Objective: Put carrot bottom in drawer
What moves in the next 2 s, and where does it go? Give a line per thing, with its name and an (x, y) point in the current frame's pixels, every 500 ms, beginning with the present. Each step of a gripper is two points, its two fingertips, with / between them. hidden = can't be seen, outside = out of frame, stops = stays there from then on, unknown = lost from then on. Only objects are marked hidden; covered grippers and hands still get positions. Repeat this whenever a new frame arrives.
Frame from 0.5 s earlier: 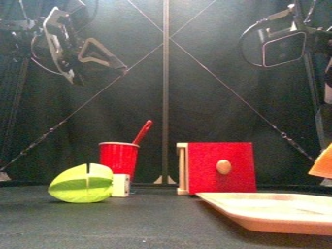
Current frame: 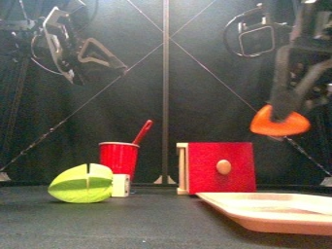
orange toy carrot piece: (280, 122) (250, 117) (236, 121) (230, 133) (222, 144)
left gripper: (127, 68)/(124, 74) (130, 64)/(128, 70) (140, 67)/(138, 73) (149, 72)/(147, 77) (149, 71)/(147, 77)
right gripper: (276, 121)/(287, 119) (247, 116)/(258, 116) (232, 121)/(243, 122) (227, 133)/(237, 133) (219, 143)/(229, 143)

